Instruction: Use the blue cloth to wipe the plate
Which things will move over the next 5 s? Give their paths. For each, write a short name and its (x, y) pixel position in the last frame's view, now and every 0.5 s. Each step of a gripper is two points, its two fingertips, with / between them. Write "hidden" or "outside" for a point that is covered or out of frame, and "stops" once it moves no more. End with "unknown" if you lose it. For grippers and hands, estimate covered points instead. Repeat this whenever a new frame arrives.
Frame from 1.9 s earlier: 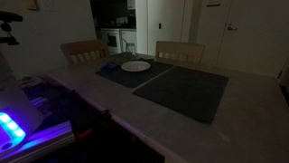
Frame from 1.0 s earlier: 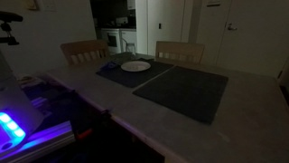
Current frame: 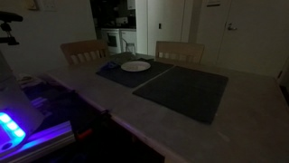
blue cloth: (109, 67) (109, 67) (109, 67) (109, 67) (109, 67) (109, 67) (109, 67) (109, 67) (110, 67) (110, 66) (115, 57)
gripper: (117, 16)/(106, 16) (107, 23)/(95, 19) (101, 30)/(88, 27) (103, 33)/(89, 30) (106, 35)/(92, 32) (112, 51)/(99, 50) (113, 61)/(100, 61) (117, 61)/(105, 62) (117, 63)/(109, 64) (113, 64)/(111, 64) (116, 56)/(114, 56)

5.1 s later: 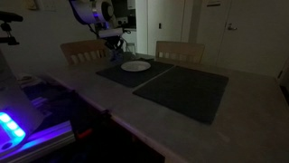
blue cloth: (116, 56) (134, 51) (143, 56) (142, 63) (136, 65) (132, 64) (133, 63) (135, 64) (132, 64) stops
gripper: (117, 54)/(116, 54) (134, 48)/(133, 49) (143, 54)/(142, 55) (143, 64)/(141, 64) (136, 66)/(135, 66) (132, 64)/(131, 64) (131, 64)/(130, 63) (140, 64)/(139, 64) (140, 66)/(139, 66) (132, 65)/(131, 66) (128, 64)/(127, 64)

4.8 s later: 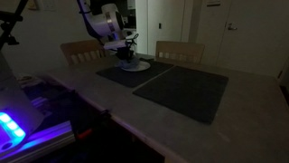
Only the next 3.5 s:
blue cloth: (128, 64) (134, 64) (138, 64) (133, 64) (128, 64) (118, 54) (112, 53) (109, 56)
gripper: (129, 65)/(127, 65) (131, 64)/(130, 64) (141, 65)/(140, 65) (140, 66)/(139, 66) (128, 65)/(127, 65) (121, 55)/(120, 55) (111, 51)/(110, 51) (113, 58)/(111, 58)

